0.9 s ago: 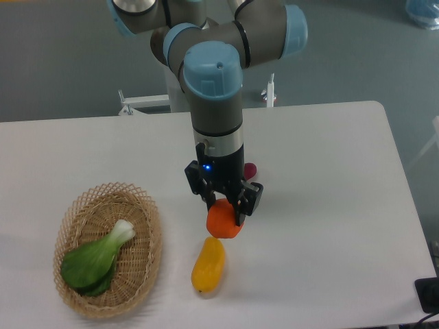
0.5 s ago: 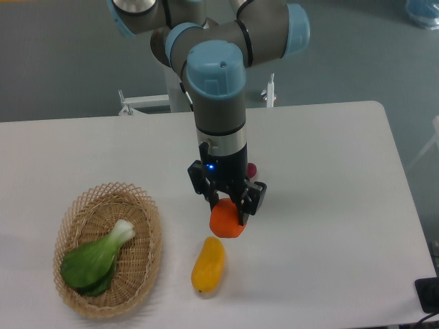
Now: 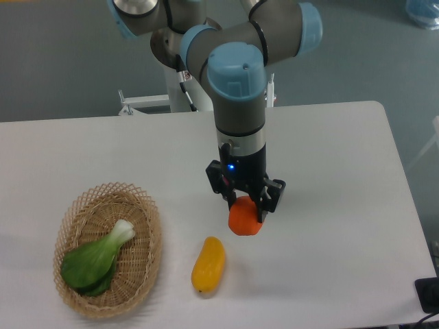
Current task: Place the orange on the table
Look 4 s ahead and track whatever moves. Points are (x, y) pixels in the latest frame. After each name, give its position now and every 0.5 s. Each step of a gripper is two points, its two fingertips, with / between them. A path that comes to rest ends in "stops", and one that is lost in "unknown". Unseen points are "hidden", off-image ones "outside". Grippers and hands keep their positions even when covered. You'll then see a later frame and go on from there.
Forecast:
orange: (246, 217) (268, 219) (277, 227) (272, 230) (268, 232) (268, 234) stops
gripper: (259, 218)/(235, 210) (280, 221)/(258, 211) (291, 231)/(270, 223) (284, 233)/(265, 224) (281, 234)/(260, 224) (286, 236)/(254, 220) (288, 236)/(254, 220) (287, 236)/(252, 220) (297, 234)/(259, 219)

